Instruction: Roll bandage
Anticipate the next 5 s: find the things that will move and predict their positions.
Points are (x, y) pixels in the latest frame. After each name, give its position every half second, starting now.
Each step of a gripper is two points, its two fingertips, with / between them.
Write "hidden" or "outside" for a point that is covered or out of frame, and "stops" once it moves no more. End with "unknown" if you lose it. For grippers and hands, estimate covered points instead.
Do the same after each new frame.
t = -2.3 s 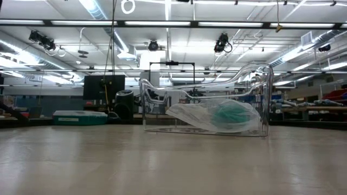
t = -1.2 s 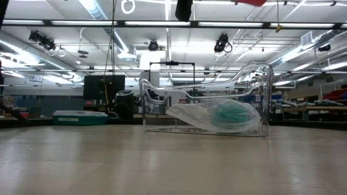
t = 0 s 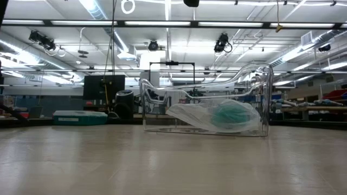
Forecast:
pink bandage roll: hidden hidden hidden hidden (261, 62) (285, 63) (302, 63) (287, 61) (287, 62) (284, 54) (278, 30)
robot's right gripper: outside outside outside outside outside outside outside/(319, 3) (305, 15)/(287, 26) (276, 70)/(276, 70) (278, 77)/(278, 77) (260, 38)/(260, 38)

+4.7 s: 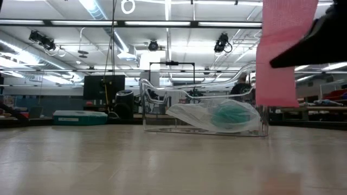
pink bandage roll: (281, 48) (277, 19) (287, 2) (301, 2) (298, 4) hidden hidden hidden (334, 28) (340, 12) hidden
robot's right gripper: (273, 64)/(273, 64) (257, 22)/(257, 22) outside outside outside outside outside outside outside outside outside

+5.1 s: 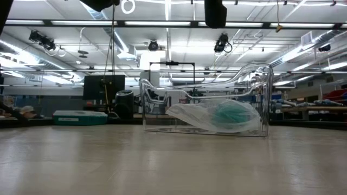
pink bandage roll: hidden (335, 21) (329, 14) hidden hidden (282, 21) (282, 23) (283, 24) (290, 18) (290, 15) (290, 13)
robot's right gripper: outside outside outside outside outside (282, 23)/(282, 23) (287, 28)/(287, 28) (285, 28)/(285, 28) (299, 12)/(299, 12) (298, 1)/(298, 1) outside

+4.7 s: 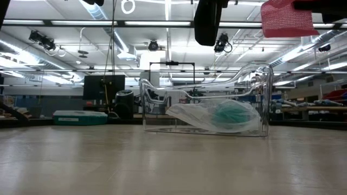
pink bandage roll: (290, 14) (290, 13) (297, 5) (290, 10) (282, 15) (276, 19) (276, 18) (275, 17) (273, 18) (274, 18) (284, 12)

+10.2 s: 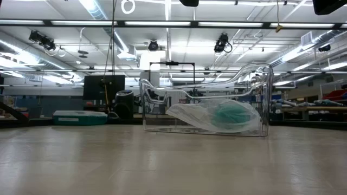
pink bandage roll: hidden hidden hidden hidden hidden (301, 2) (298, 5) (314, 83) (317, 117) (321, 103) (332, 98)
robot's left gripper: outside outside outside outside outside outside outside (228, 18)/outside (249, 33)/(272, 12) (268, 55)/(295, 37) (268, 54)/(295, 36)
robot's right gripper: outside outside outside outside outside outside outside outside (342, 138)/(322, 136) outside/(331, 118) outside/(337, 102)

